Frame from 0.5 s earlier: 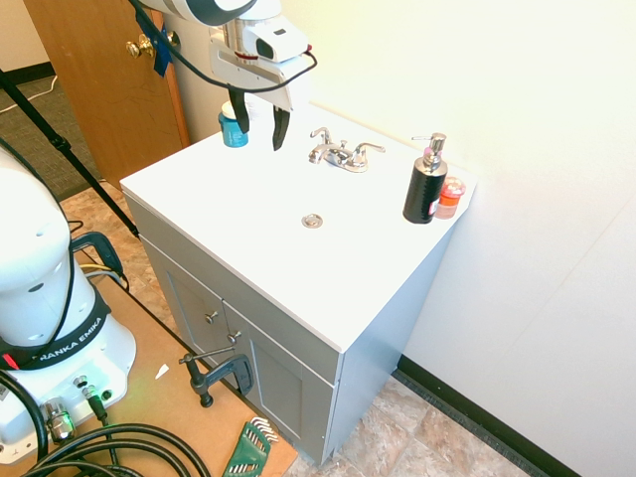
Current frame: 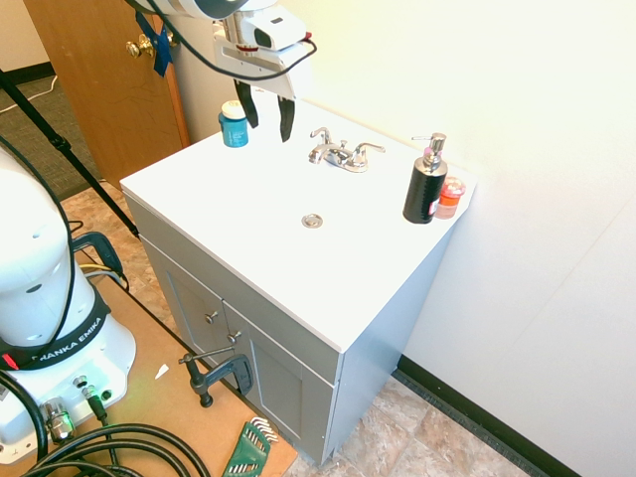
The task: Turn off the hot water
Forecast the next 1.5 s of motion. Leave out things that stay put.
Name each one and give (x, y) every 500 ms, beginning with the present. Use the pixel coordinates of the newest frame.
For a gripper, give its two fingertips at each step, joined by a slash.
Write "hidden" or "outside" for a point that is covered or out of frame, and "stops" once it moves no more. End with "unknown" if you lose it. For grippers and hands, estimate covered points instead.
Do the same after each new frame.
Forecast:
gripper: (292, 133)/(263, 119) (342, 124)/(318, 120) (346, 131)/(322, 128) (328, 127)/(306, 122)

